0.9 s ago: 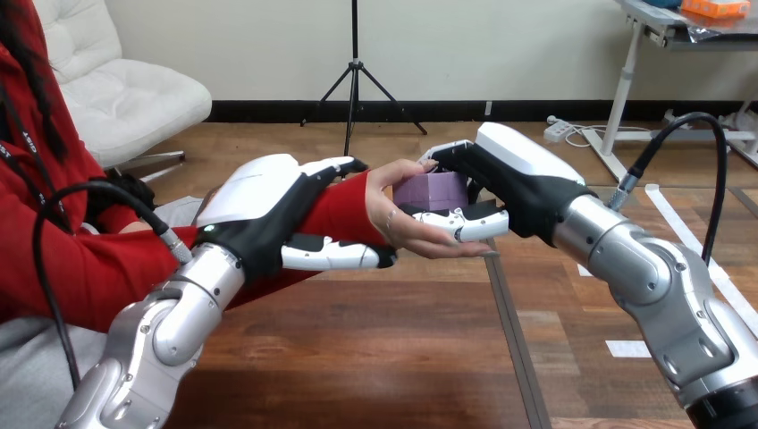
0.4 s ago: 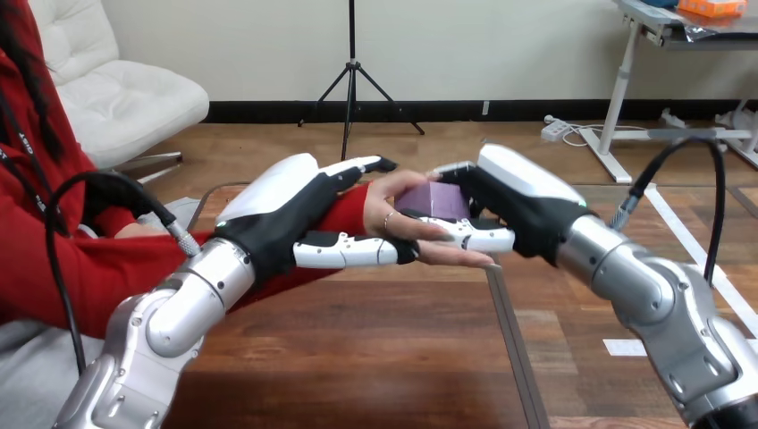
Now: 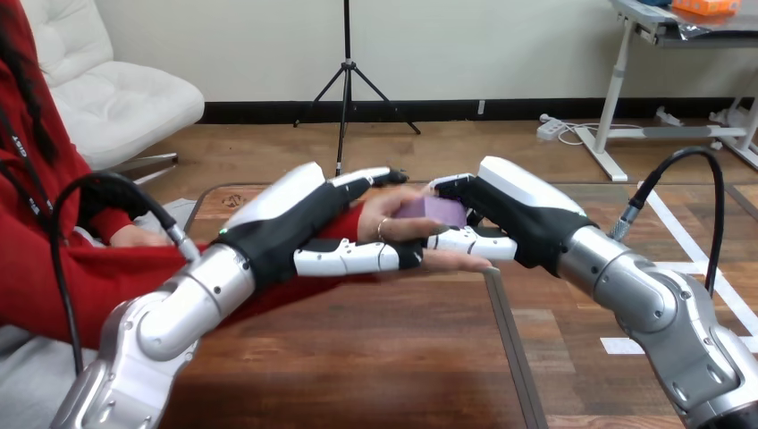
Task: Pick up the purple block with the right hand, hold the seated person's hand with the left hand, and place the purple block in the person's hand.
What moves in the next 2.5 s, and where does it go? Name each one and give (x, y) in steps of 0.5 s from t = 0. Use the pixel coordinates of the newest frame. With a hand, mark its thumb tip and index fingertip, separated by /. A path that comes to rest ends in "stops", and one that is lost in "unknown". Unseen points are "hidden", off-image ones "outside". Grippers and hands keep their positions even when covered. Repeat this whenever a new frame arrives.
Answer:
purple block: (431, 222) (425, 248) (382, 294) (340, 335) (313, 345) (291, 353)
left robot hand: (422, 256)/(407, 178) (406, 263)/(399, 199) (396, 269)/(392, 208) (387, 271)/(384, 213) (371, 281)/(371, 226) (358, 289)/(361, 237)
right robot hand: (411, 236)/(420, 193) (404, 229)/(402, 212) (414, 231)/(409, 217) (425, 236)/(417, 225) (436, 241)/(425, 229) (445, 245)/(431, 232)
person's right hand: (434, 193)/(450, 229) (416, 217)/(434, 231) (377, 265)/(407, 279) (335, 308)/(377, 321) (309, 322)/(340, 334) (288, 333)/(311, 345)
person's left hand: (172, 243)/(165, 258) (172, 245)/(161, 269) (171, 248)/(160, 273) (171, 251)/(159, 277) (165, 266)/(149, 296) (161, 277)/(141, 312)

